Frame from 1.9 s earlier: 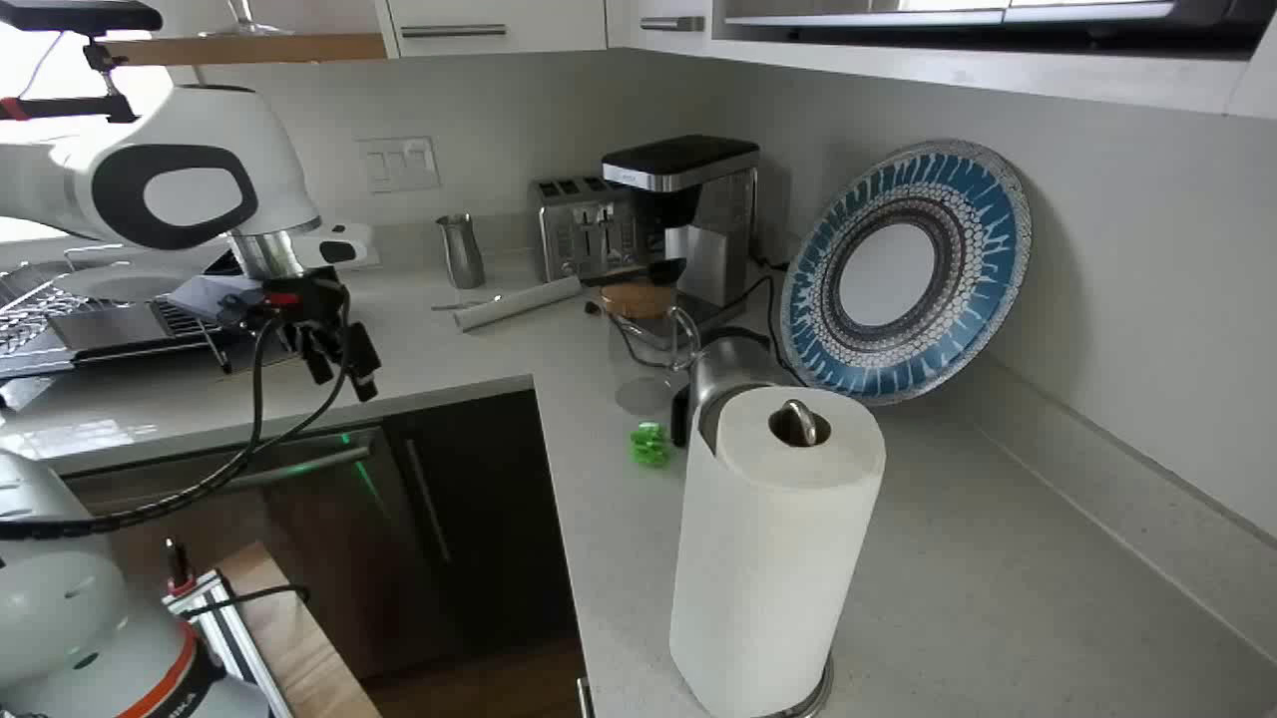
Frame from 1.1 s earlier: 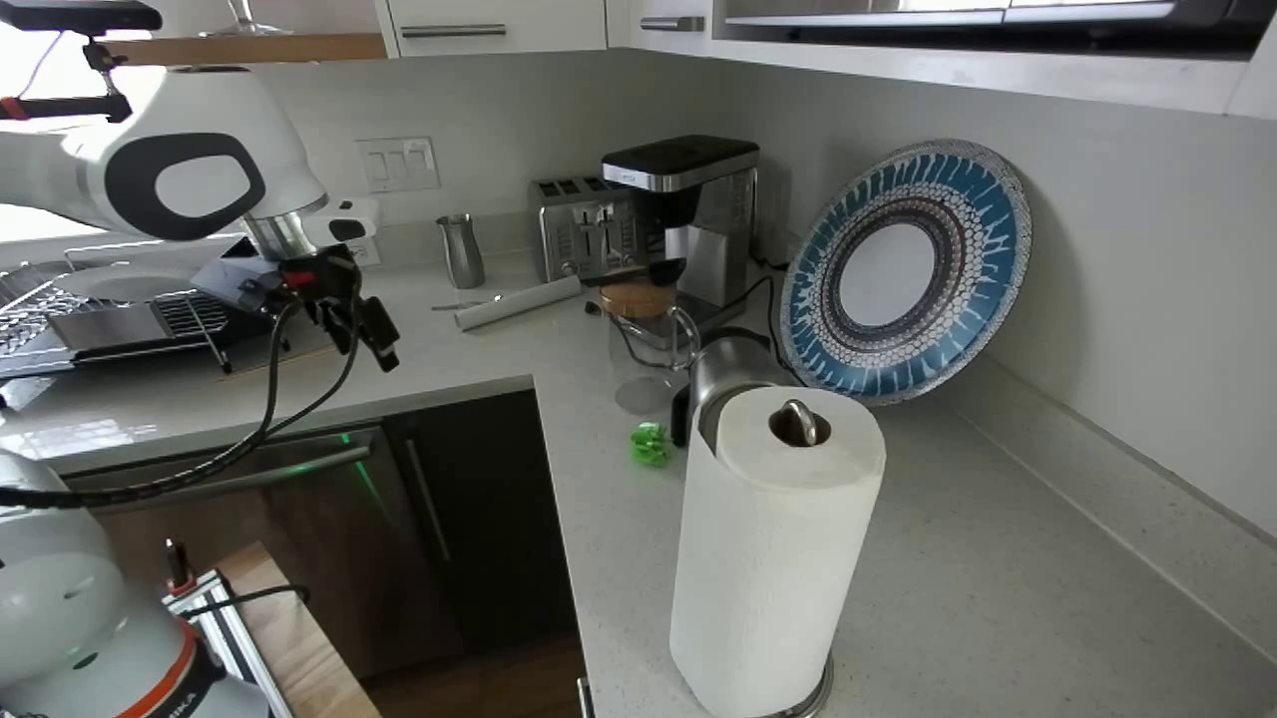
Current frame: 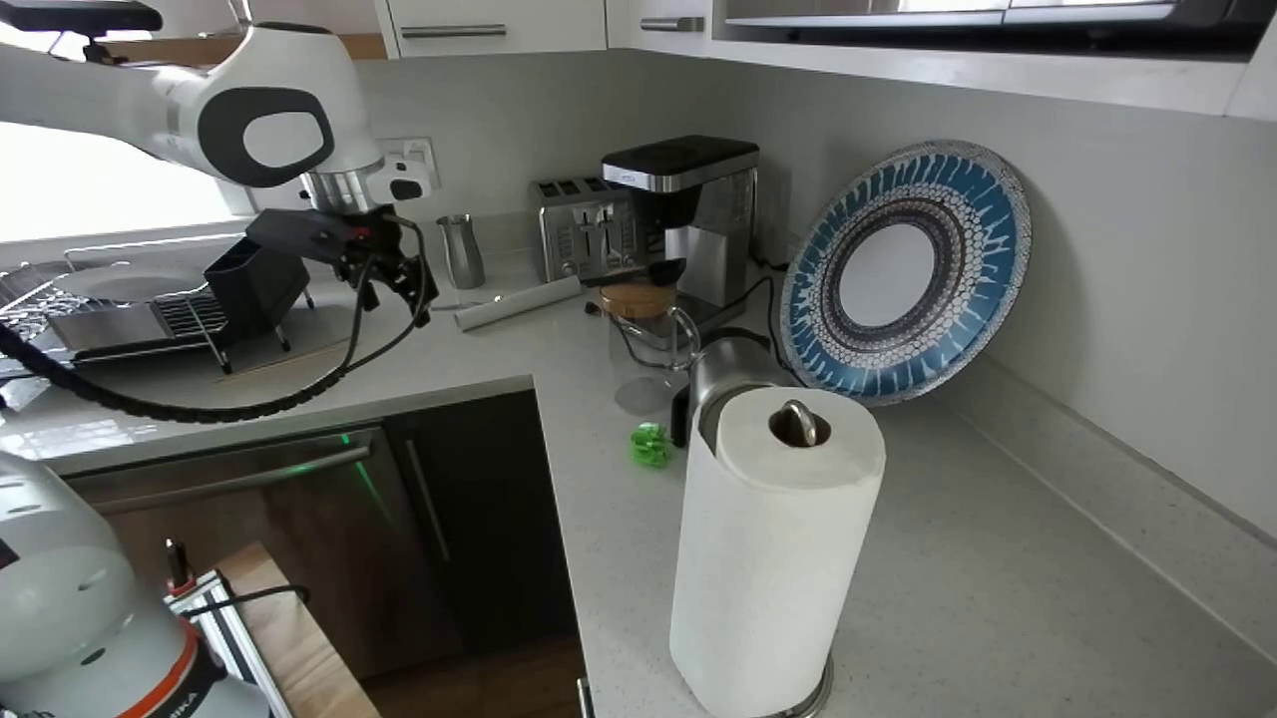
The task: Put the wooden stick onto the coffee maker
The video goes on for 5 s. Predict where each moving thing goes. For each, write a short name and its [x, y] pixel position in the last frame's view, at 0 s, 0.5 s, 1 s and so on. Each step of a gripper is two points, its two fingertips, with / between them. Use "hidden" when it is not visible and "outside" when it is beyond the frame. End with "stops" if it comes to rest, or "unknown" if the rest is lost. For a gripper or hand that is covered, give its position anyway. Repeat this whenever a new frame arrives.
gripper: [424, 325]/[376, 311] [409, 322]/[356, 312] [407, 324]/[356, 312] [413, 341]/[378, 325] [393, 338]/[367, 324] [391, 336]/[378, 318] [357, 336]/[343, 320] [351, 336]/[336, 320] [327, 338]/[312, 324] [337, 336]/[323, 318] [345, 328]/[333, 298]

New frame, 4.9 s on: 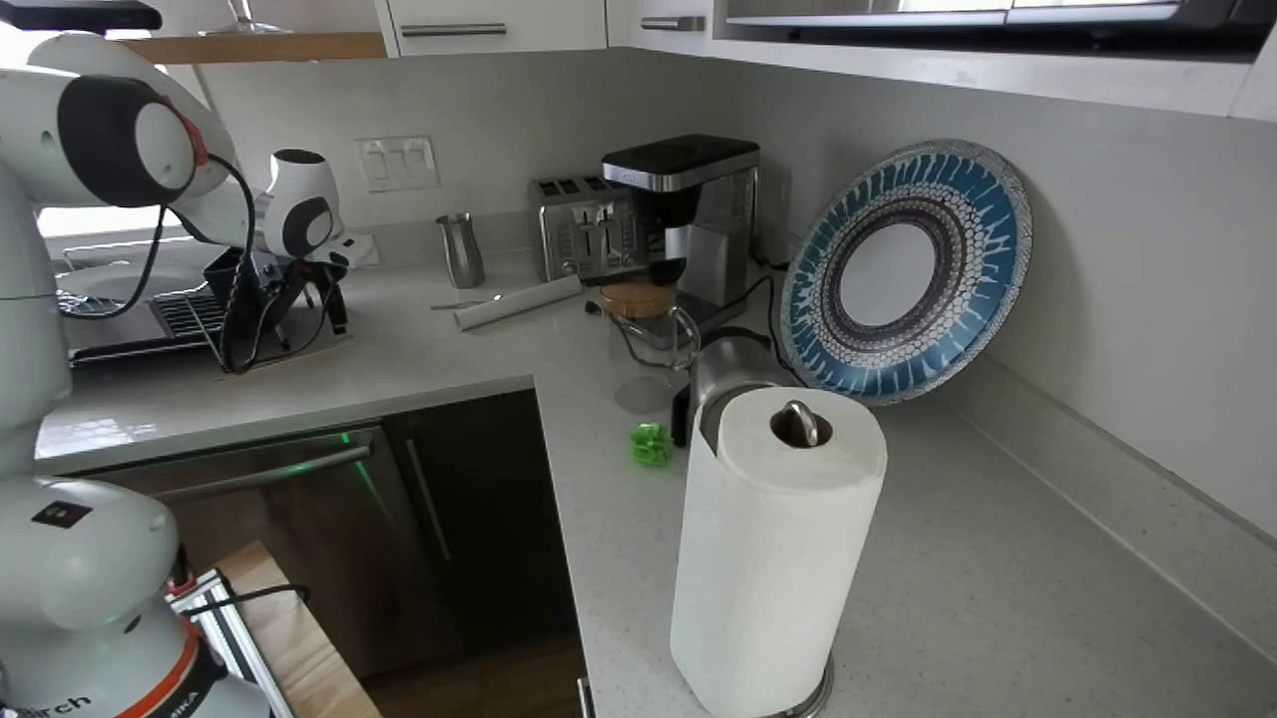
gripper: [341, 332]/[330, 306] [334, 326]/[319, 292] [334, 329]/[321, 295] [328, 318]/[329, 286] [330, 326]/[334, 299] [358, 341]/[357, 317] [343, 337]/[337, 316] [345, 343]/[339, 325] [350, 347]/[344, 329] stops

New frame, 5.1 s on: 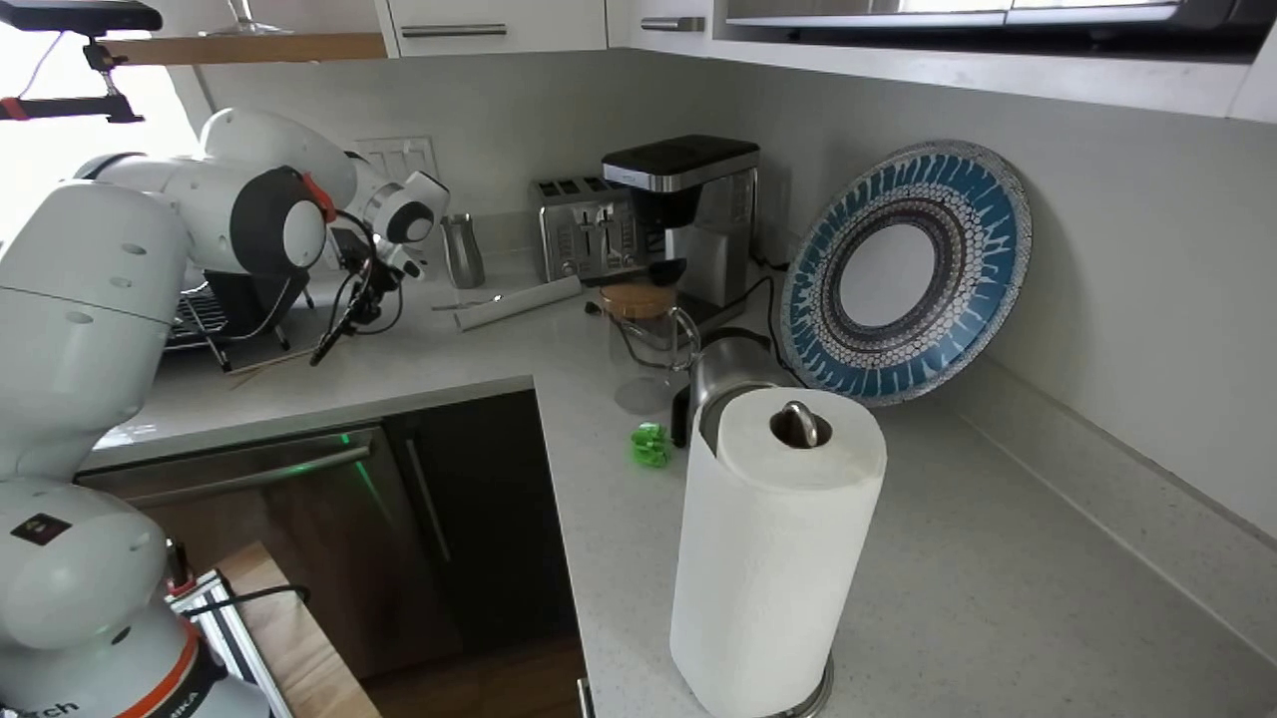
thin wooden stick: [283, 359] [283, 359] [283, 359] [283, 359] [283, 359] [283, 359] [285, 357] [285, 354] [279, 342] stops
gripper: [349, 335]/[349, 335] [333, 330]/[328, 320] [337, 328]/[336, 316] [337, 333]/[337, 318] [341, 334]/[337, 318] [344, 340]/[340, 330] [346, 341]/[342, 333] [346, 339]/[345, 337] [343, 328]/[342, 326] [329, 313]/[328, 311] [337, 316]/[335, 314]

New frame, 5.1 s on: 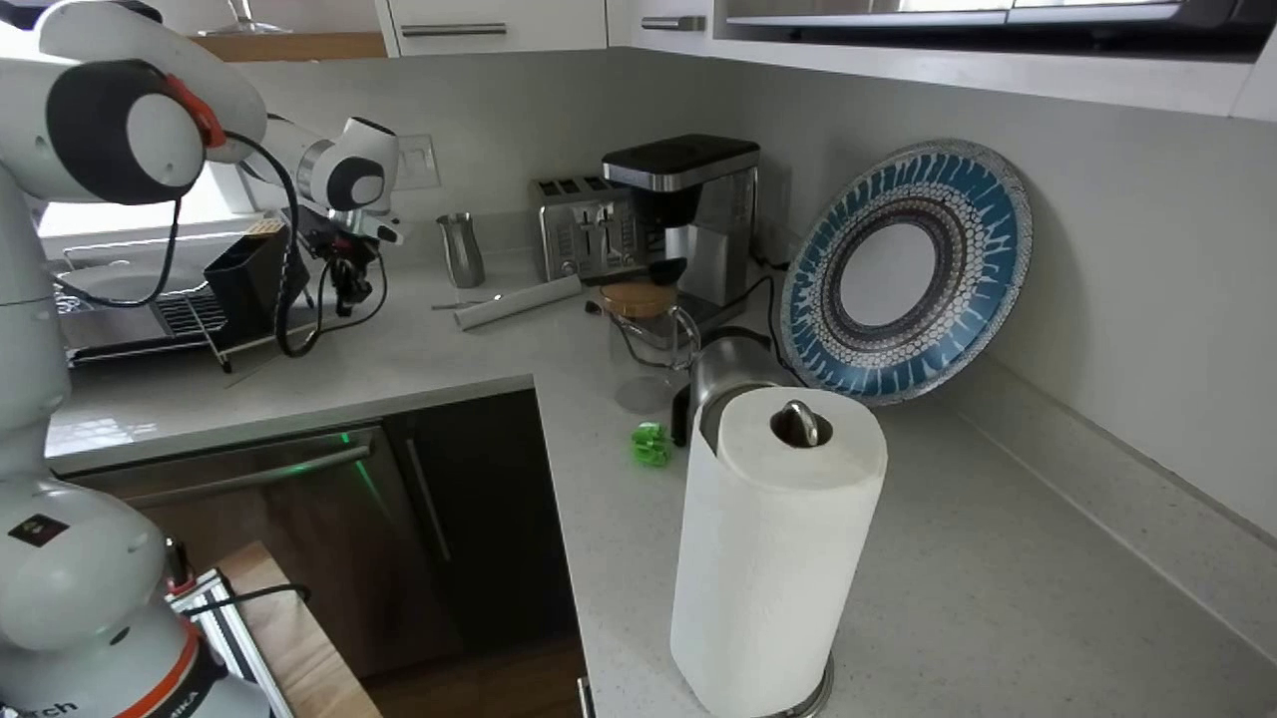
thin wooden stick: [281, 333] [318, 325] [347, 315] [382, 307] [411, 294] [470, 276] [511, 279] [513, 271] [560, 255] [586, 268] [608, 278]
gripper: [346, 317]/[345, 315] [374, 312]/[373, 310] [407, 303]/[406, 301] [438, 292]/[439, 289] [447, 284]/[448, 281] [505, 277]/[507, 274] [533, 279]/[535, 276] [528, 272]/[531, 269] [564, 254]/[566, 250] [613, 264]/[616, 262] [612, 281]/[615, 278]

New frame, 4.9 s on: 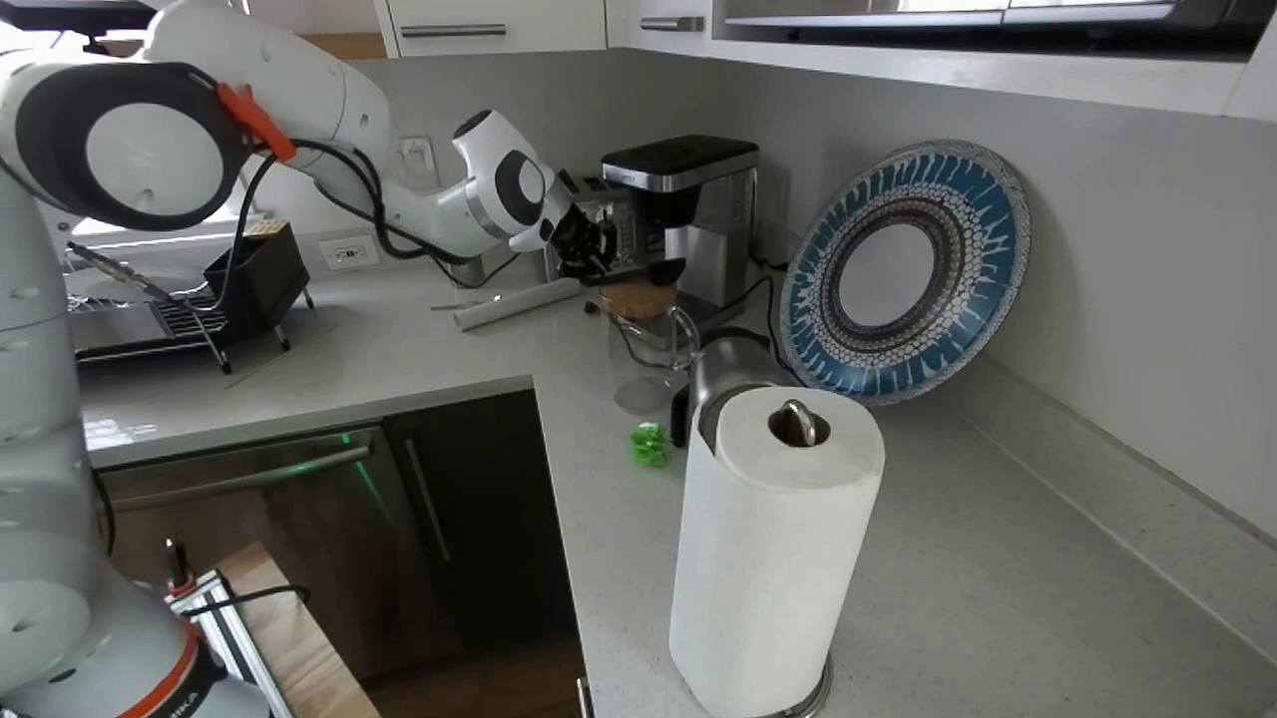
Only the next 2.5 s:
thin wooden stick: [605, 277] [617, 279] [629, 281] [641, 284] [645, 295] [645, 299]
gripper: [612, 281]/[614, 279] [636, 294]/[639, 291] [649, 307]/[652, 305] [653, 312]/[665, 301] [615, 309]/[644, 281] [539, 298]/[570, 267]

